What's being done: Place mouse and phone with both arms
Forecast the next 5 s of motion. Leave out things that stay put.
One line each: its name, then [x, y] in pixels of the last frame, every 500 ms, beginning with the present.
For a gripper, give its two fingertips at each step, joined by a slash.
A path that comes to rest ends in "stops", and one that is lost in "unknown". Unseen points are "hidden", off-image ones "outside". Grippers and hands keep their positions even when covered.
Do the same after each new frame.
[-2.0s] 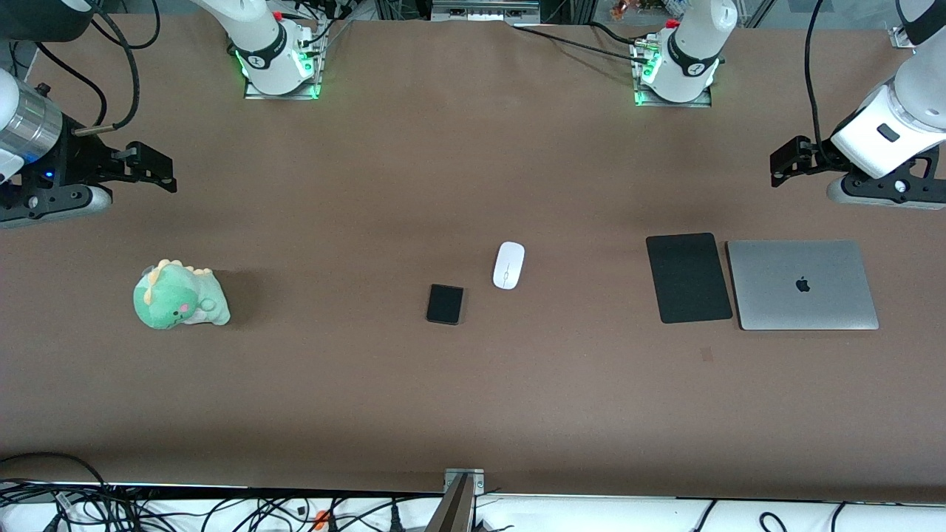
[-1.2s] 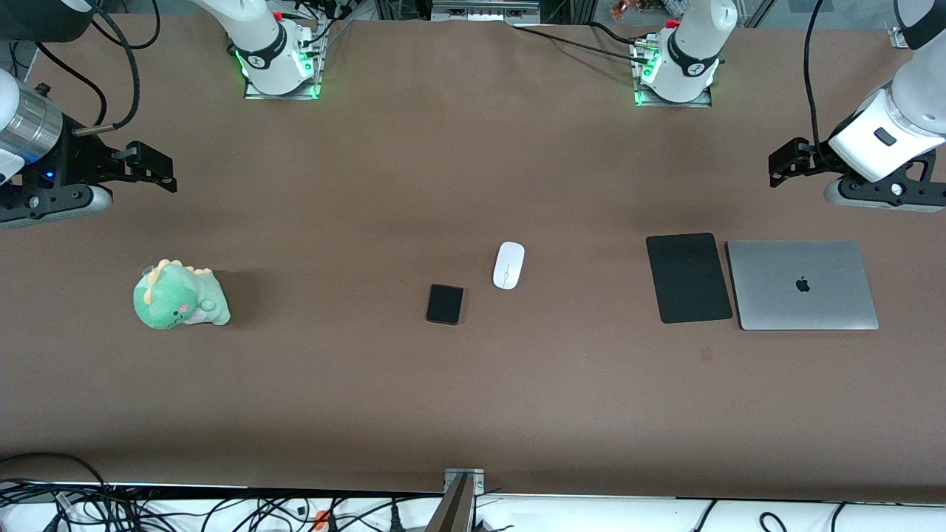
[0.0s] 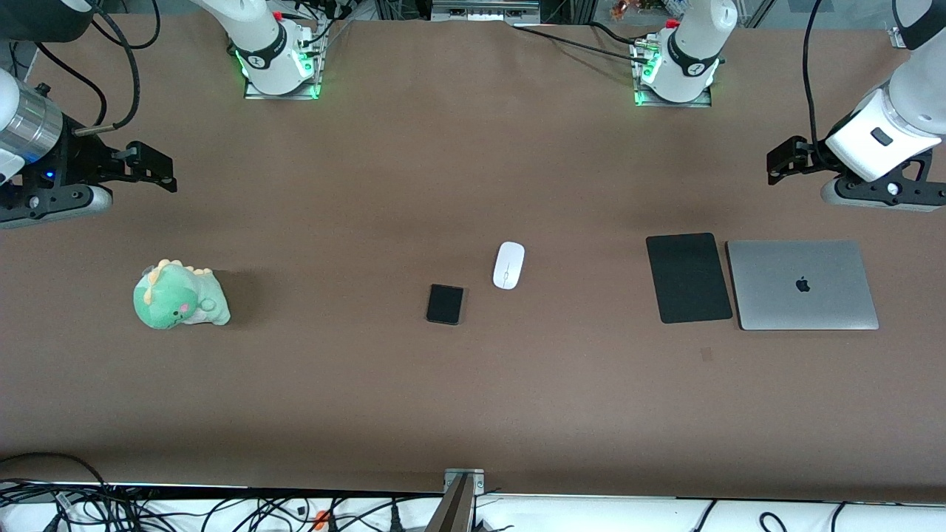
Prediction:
white computer mouse: [508, 265] [508, 265] [508, 265] hidden hidden hidden hidden hidden [722, 283] [716, 281] [707, 279]
robot's left gripper: [772, 179]/[831, 184] [749, 175]/[808, 183] [651, 185]/[702, 202] [538, 248]/[580, 266] [495, 262]/[531, 279] [488, 253]/[522, 269] [500, 263]/[522, 273] [589, 279]/[618, 283] [719, 283]/[747, 286] [699, 279]/[723, 282] [691, 275]/[718, 279]
robot's right gripper: [114, 199]/[172, 188] [114, 199]/[172, 188] [114, 199]/[173, 188] [125, 210]/[182, 199] [127, 215]/[184, 204] [127, 215]/[184, 205] [128, 215]/[185, 204] [162, 226]/[215, 215] [298, 265]/[345, 266] [406, 287]/[445, 293] [421, 300]/[459, 307]

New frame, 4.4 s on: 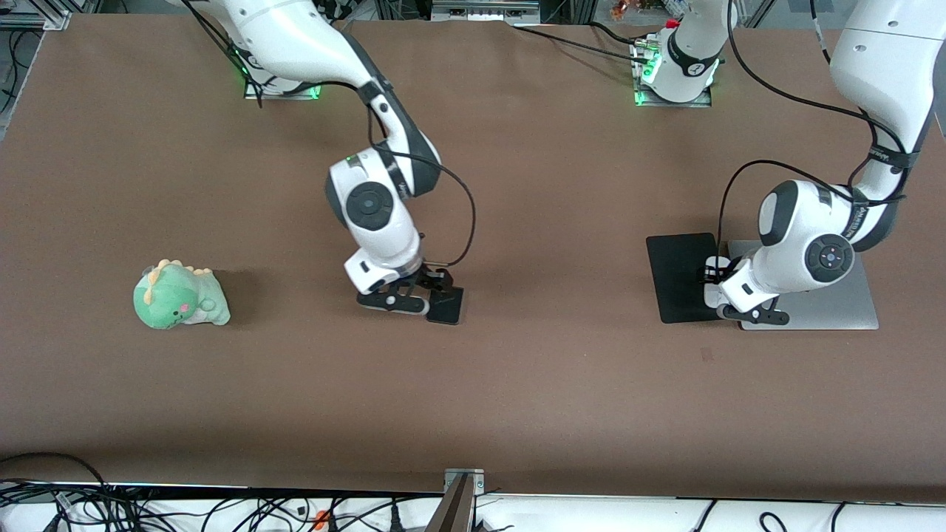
small black phone: [445, 304] [445, 304] [445, 304] [445, 304] [441, 305] [435, 307] [389, 316] [297, 333] [282, 331] stops
robot's left gripper: [701, 279]/[726, 283] [692, 276]/[717, 279] [690, 279]/[728, 285] [723, 270]/[769, 277] [783, 243]/[842, 248] [823, 216]/[883, 216] [805, 188]/[866, 191] [801, 189]/[862, 192] stops
robot's right gripper: [398, 287]/[438, 292] [422, 298]/[460, 305] [419, 302]/[458, 309] [422, 306]/[460, 313] [425, 306]/[462, 313] [428, 308]/[459, 314] [375, 320]/[409, 323] [261, 340]/[297, 337] [260, 338]/[294, 336] [267, 336]/[302, 334] [259, 341]/[300, 338]

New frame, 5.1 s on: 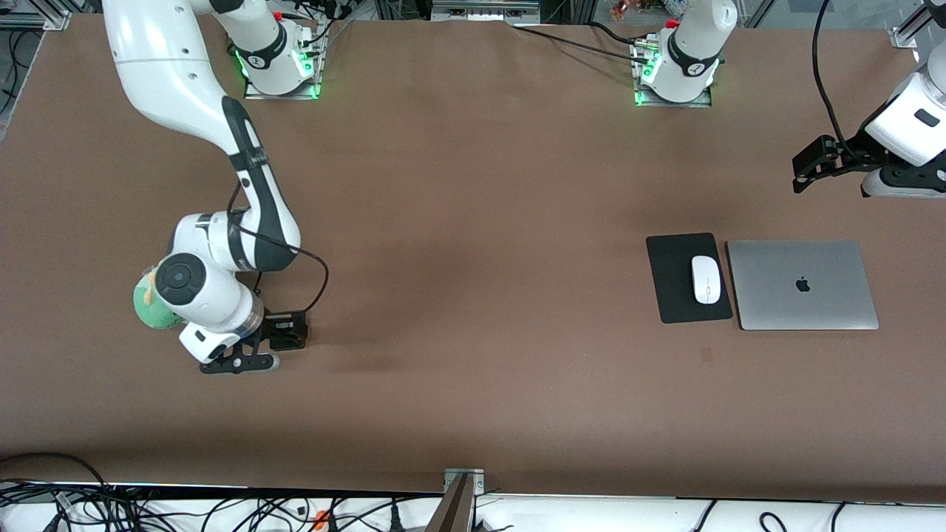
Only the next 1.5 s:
robot's right gripper: [255, 342]/[297, 340] [232, 313]/[279, 310] [170, 233]/[224, 230] [129, 186]/[185, 183]

